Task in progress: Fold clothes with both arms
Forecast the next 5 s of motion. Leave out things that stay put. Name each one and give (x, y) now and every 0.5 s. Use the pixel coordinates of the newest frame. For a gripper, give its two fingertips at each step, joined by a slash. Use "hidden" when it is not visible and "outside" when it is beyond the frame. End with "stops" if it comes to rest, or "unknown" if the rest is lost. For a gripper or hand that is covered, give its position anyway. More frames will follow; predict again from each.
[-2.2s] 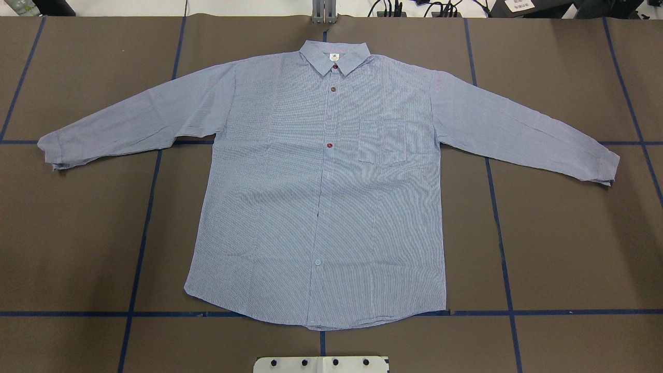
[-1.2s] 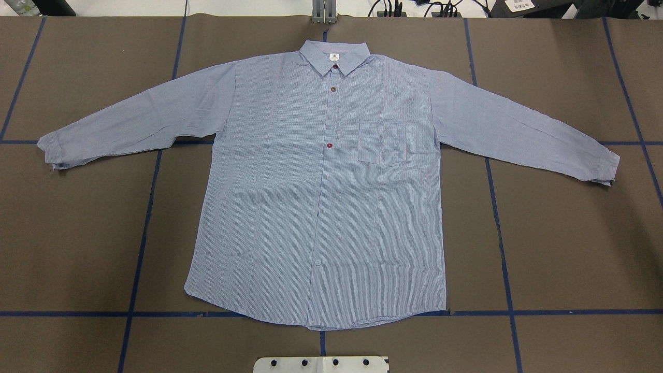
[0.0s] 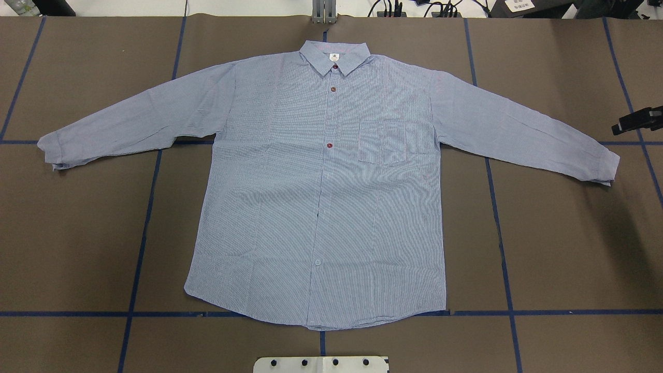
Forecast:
light blue striped shirt: (326, 178) (326, 178) (326, 178) (326, 178) (326, 178) (326, 178) (324, 178) (319, 178) (313, 180) (306, 182) (303, 183)
robot's right gripper: (614, 132)/(648, 128) (597, 152)/(628, 154) (601, 167)/(629, 171) (596, 173)/(621, 177) (594, 174)/(616, 178) (600, 175)/(602, 175) (584, 157)/(584, 157) (532, 104)/(533, 104) (425, 88)/(425, 88) (346, 76)/(347, 76) (300, 95)/(300, 95)

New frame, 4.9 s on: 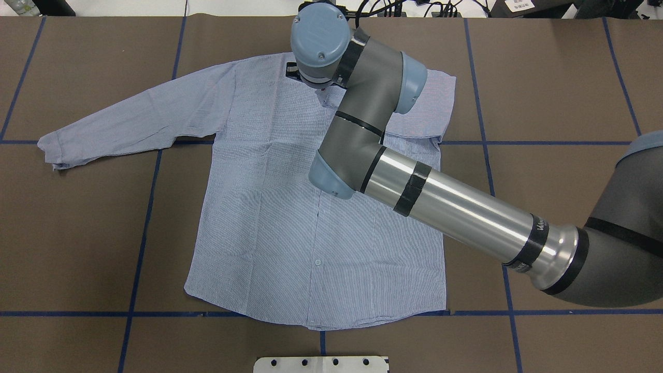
robot's left gripper: outside outside outside outside outside outside (3, 155)/(34, 150) (27, 157)/(52, 151) (41, 156)/(62, 151) (47, 160)/(66, 157) (56, 160)/(59, 159)
robot's right gripper: (305, 92)/(306, 92) (274, 107)/(274, 107) (241, 98)/(255, 99) (242, 73)/(281, 81) (315, 63)/(355, 69) (400, 65)/(440, 66) (454, 76)/(493, 75) stops

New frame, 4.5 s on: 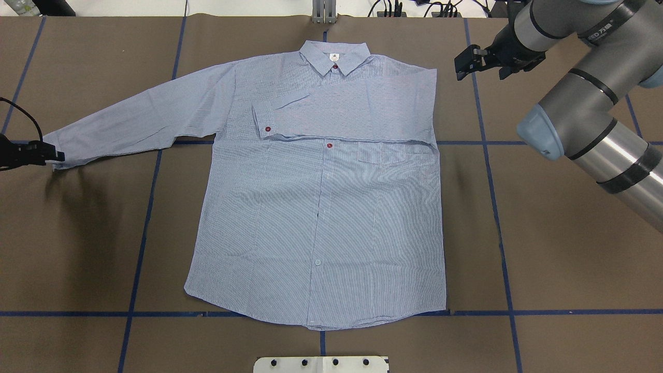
light blue striped shirt: (301, 184) (305, 185) (308, 186) (312, 186) (316, 188) (321, 189) stops
robot's left gripper: (47, 160)/(65, 157) (56, 160)/(59, 159) (71, 152)/(72, 152) (140, 100)/(141, 100) (239, 83)/(240, 83) (317, 79)/(317, 79) (348, 98)/(349, 98) (371, 116)/(372, 115) (367, 126)/(402, 113) (303, 153)/(343, 150) (213, 189)/(253, 191)
robot's right gripper: (458, 77)/(497, 76) (458, 77)/(497, 76) (458, 76)/(497, 75) (457, 75)/(496, 75) (456, 75)/(496, 75) (455, 74)/(495, 75) (454, 75)/(493, 76) (453, 76)/(492, 77) (443, 82)/(482, 85) (408, 115)/(448, 121) (404, 196)/(448, 203)

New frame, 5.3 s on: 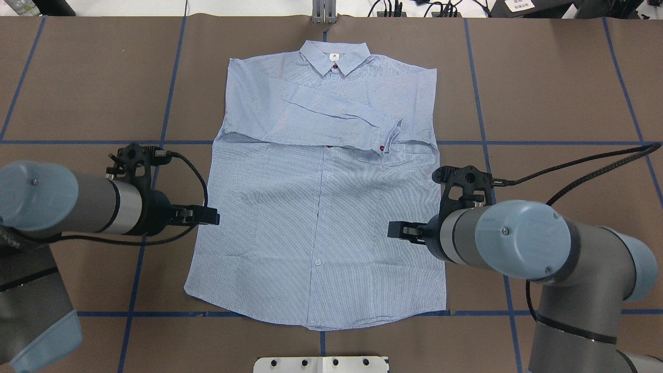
robot's left gripper: (182, 219)/(219, 219) (176, 257)/(214, 258) (171, 278)/(203, 279) (178, 282)/(202, 283) (187, 284)/(208, 284) (195, 287)/(204, 287) (200, 286)/(200, 286) stops
robot's right gripper: (399, 231)/(443, 238) (415, 253)/(457, 259) (418, 255)/(460, 261) (419, 256)/(460, 261) (419, 256)/(460, 261) (418, 256)/(460, 262) (421, 257)/(462, 263) (440, 269)/(479, 275) (441, 283)/(470, 291) (436, 295)/(456, 301) (437, 300)/(454, 304)

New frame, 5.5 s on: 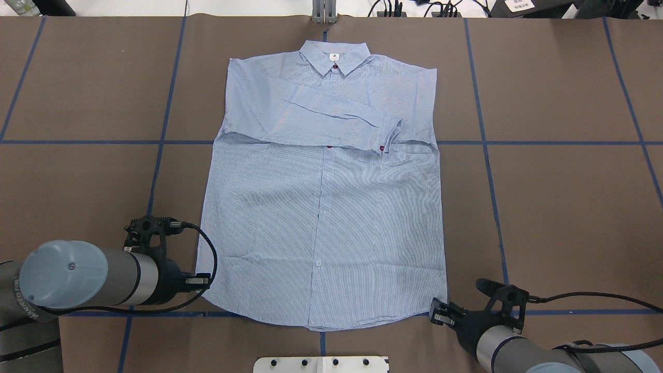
light blue striped shirt: (325, 192) (325, 192) (325, 194) (326, 211) (327, 243) (328, 244) (328, 196) (329, 183) stops
robot's left gripper: (204, 283)/(204, 283) (204, 283)/(205, 283) (205, 283)/(205, 283) (199, 297)/(200, 297) (174, 351)/(175, 351) (188, 300)/(189, 300) (191, 180)/(192, 179) (204, 140)/(205, 140) (218, 131)/(219, 131) (228, 128)/(228, 128) (225, 127)/(226, 126)
robot's right gripper: (434, 301)/(449, 305) (433, 302)/(444, 305) (435, 302)/(436, 302) (439, 315)/(440, 316) (478, 359)/(479, 359) (454, 286)/(455, 287) (455, 186)/(456, 186) (451, 154)/(452, 154) (444, 137)/(444, 137) (434, 130)/(435, 130) (440, 127)/(441, 127)

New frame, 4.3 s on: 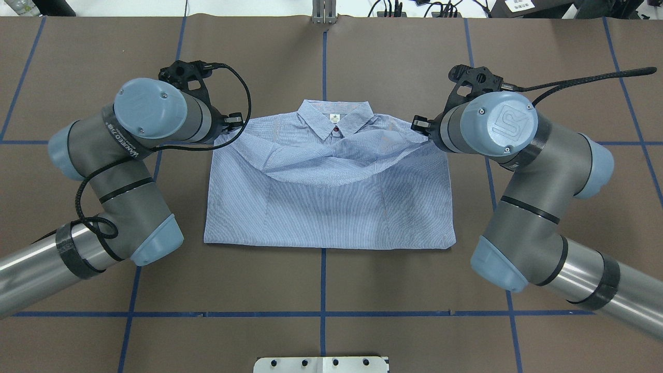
robot's left gripper: (225, 130)/(226, 129) (226, 126)/(227, 126) (225, 127)/(226, 127) (227, 129)/(228, 129) (226, 128)/(227, 128) (221, 126)/(228, 126) (201, 123)/(233, 123) (195, 153)/(231, 153) (207, 211)/(243, 210) (204, 228)/(240, 228) (201, 229)/(237, 228)
robot's right gripper: (433, 134)/(434, 134) (439, 125)/(440, 126) (440, 128)/(440, 128) (442, 127)/(443, 127) (444, 127)/(445, 127) (446, 127)/(447, 127) (433, 114)/(460, 121) (436, 107)/(473, 118) stops

